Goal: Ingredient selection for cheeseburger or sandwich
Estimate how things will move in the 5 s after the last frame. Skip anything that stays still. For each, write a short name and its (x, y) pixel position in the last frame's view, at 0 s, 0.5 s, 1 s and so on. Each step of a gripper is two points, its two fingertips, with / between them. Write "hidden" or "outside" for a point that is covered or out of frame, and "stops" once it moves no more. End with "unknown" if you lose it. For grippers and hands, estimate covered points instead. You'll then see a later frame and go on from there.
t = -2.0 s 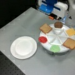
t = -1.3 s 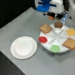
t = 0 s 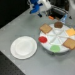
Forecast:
robot gripper: (41, 17)/(48, 16) (41, 19)/(47, 17) (41, 22)/(47, 19) (41, 24)/(46, 21) (41, 26)/(46, 22) (41, 28)/(46, 23) (41, 28)/(46, 24) (41, 28)/(46, 24) (41, 28)/(46, 24) (42, 27)/(45, 24) (43, 27)/(44, 25)

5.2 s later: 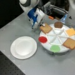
bread slice: (46, 28) (44, 27) (41, 25) (39, 24) (36, 23) (32, 25) (28, 30) (26, 34) (26, 38) (26, 40) (25, 43)
robot gripper: (43, 26)/(44, 25) (40, 25)/(42, 24) (38, 23)/(39, 22) (36, 22)/(37, 21) (32, 21)/(34, 20) (29, 22)/(30, 22) (25, 27)/(27, 27) (23, 31)/(25, 31) (23, 35)/(25, 35) (23, 37)/(24, 38) (22, 39)/(24, 40)

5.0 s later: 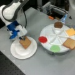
bread slice: (25, 43) (25, 43) (24, 44) (23, 45) (23, 45) (24, 46) (24, 47) stops
robot gripper: (22, 39)/(24, 40) (21, 40)/(23, 41) (21, 41)/(23, 41) (20, 41)/(22, 42) (20, 42)/(22, 42) (19, 42)/(22, 42) (19, 41)/(23, 40) (20, 38)/(23, 37) (20, 35)/(24, 34) (23, 32)/(27, 31) (29, 28)/(34, 30)

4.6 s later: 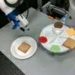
robot gripper: (24, 31)/(28, 30) (31, 28)/(36, 30) (37, 25)/(44, 29) (45, 25)/(52, 30) (51, 27)/(59, 31) (51, 28)/(60, 33) (54, 30)/(63, 35) (57, 32)/(66, 37) (56, 32)/(65, 37) (55, 33)/(64, 38) (54, 34)/(63, 39)

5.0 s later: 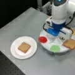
robot gripper: (54, 34)/(63, 39) (54, 34)/(63, 39) (54, 33)/(63, 38) (55, 31)/(64, 36) (55, 31)/(64, 35) (54, 31)/(63, 35) (53, 31)/(62, 35) (53, 32)/(62, 36) (53, 33)/(61, 38) (53, 34)/(62, 38) (53, 34)/(62, 39)

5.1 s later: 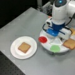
bread slice: (70, 44) (70, 44) (71, 43) (72, 42) (72, 40) (73, 38) (73, 37) (73, 37) (72, 36) (72, 35) (72, 34)
red tomato slice: (43, 40) (43, 40) (44, 41) (44, 42) (46, 44) (47, 45) (49, 46) (49, 46) (50, 47) (51, 47) (52, 48)
green lettuce leaf: (55, 49) (56, 49) (57, 49) (59, 49) (62, 49) (64, 49) (65, 48) (66, 48) (67, 47) (68, 47) (68, 47)
yellow cheese slice: (71, 32) (71, 32) (70, 31) (69, 30) hidden hidden hidden hidden hidden hidden hidden
robot gripper: (53, 34)/(62, 39) (53, 35)/(62, 39) (53, 35)/(62, 39) (52, 35)/(62, 38) (52, 36)/(62, 37) (52, 37)/(62, 37) (52, 37)/(62, 36) (52, 37)/(63, 36) (52, 37)/(63, 35) (53, 37)/(63, 35) (53, 37)/(63, 34)

